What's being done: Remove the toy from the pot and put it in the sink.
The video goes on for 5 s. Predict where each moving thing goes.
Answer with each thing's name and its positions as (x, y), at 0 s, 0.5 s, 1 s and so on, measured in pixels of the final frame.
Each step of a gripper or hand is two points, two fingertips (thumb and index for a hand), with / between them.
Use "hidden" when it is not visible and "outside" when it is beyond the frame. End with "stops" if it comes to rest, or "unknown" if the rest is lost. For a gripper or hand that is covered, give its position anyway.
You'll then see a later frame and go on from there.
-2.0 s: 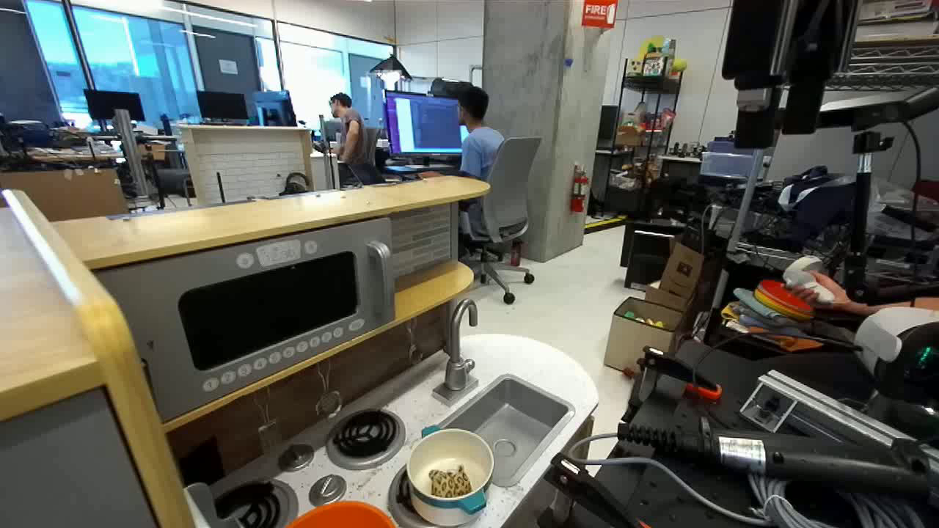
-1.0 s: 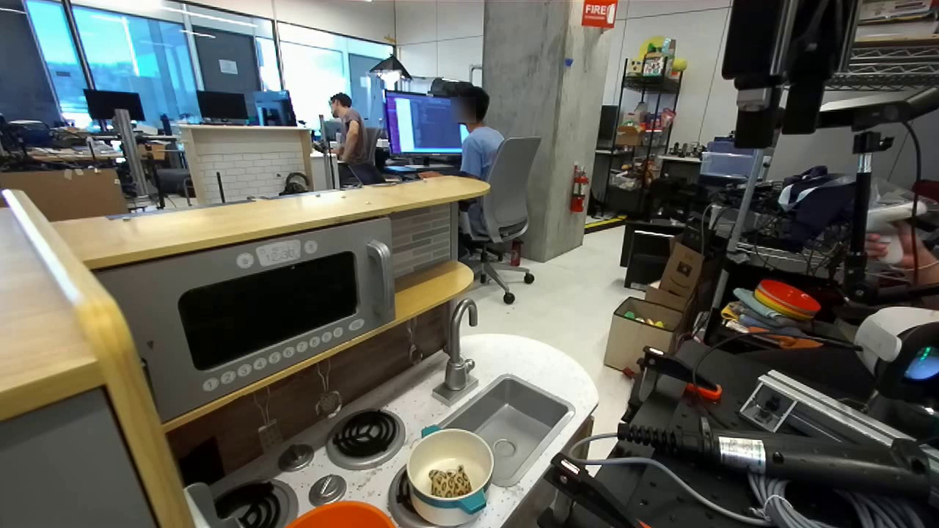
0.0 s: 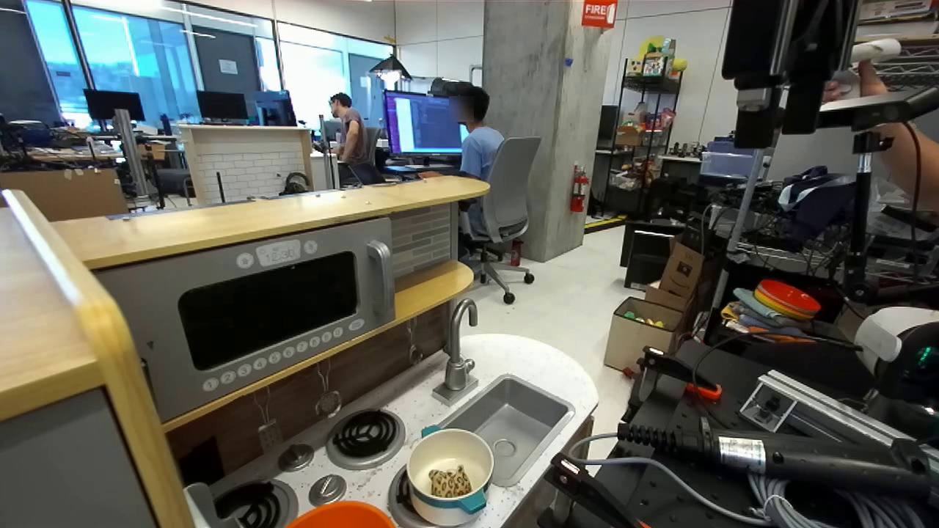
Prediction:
operator's hand holding a controller: (863, 62)/(830, 88) (854, 74)/(825, 99) (836, 106)/(811, 125) (802, 143)/(779, 160) (768, 180)/(747, 196) (734, 217)/(715, 232) (699, 262)/(682, 275) (682, 272)/(662, 285) (670, 275)/(649, 289) (658, 282)/(638, 296) (656, 283)/(635, 298)
gripper: (797, 135)/(753, 148) (797, 135)/(753, 148) (791, 146)/(745, 160) (717, 178)/(667, 190) (621, 210)/(569, 217) (589, 295)/(541, 310) (572, 375)/(529, 401) (533, 406)/(492, 437) (497, 431)/(457, 467) (482, 440)/(442, 477) (473, 455)/(434, 494)

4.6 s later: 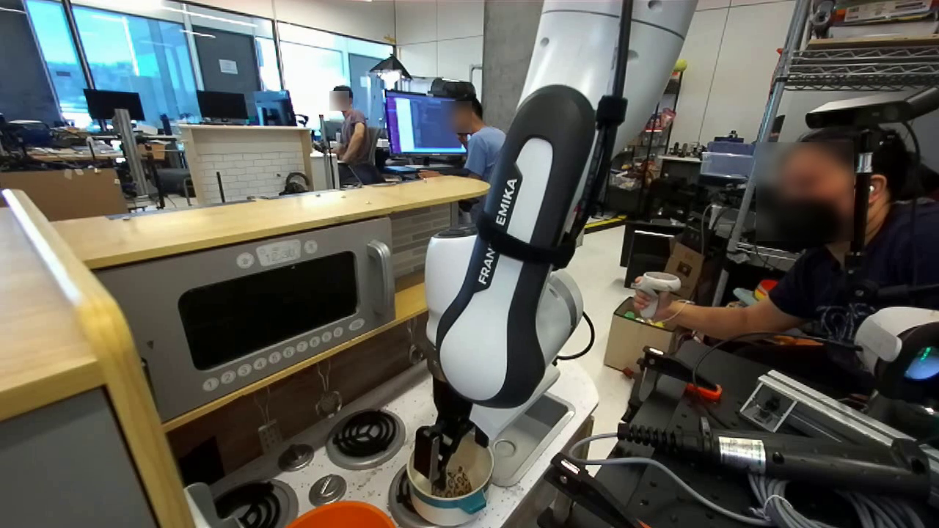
leopard-print plush toy: (450, 481) (452, 483) (453, 484) (455, 480) (462, 449) (498, 424) (536, 397) (546, 407) (531, 420) (511, 436) (503, 443)
operator's hand holding a controller: (656, 283)/(635, 298) (657, 283)/(635, 298) (657, 283)/(635, 298) (688, 245)/(664, 260) (709, 230)/(684, 243) (731, 234)/(706, 248) (720, 262)/(697, 276) (704, 274)/(682, 287) (694, 278)/(673, 291) (697, 274)/(676, 283) (712, 256)/(690, 260)
gripper: (480, 444)/(440, 481) (472, 456)/(433, 496) (462, 470)/(438, 495) (455, 469)/(447, 476) (461, 438)/(455, 443) (495, 415)/(489, 419) (540, 384)/(534, 387) (552, 404)/(547, 407) (528, 412)/(523, 414) (520, 413)/(506, 422) (526, 400)/(493, 421)

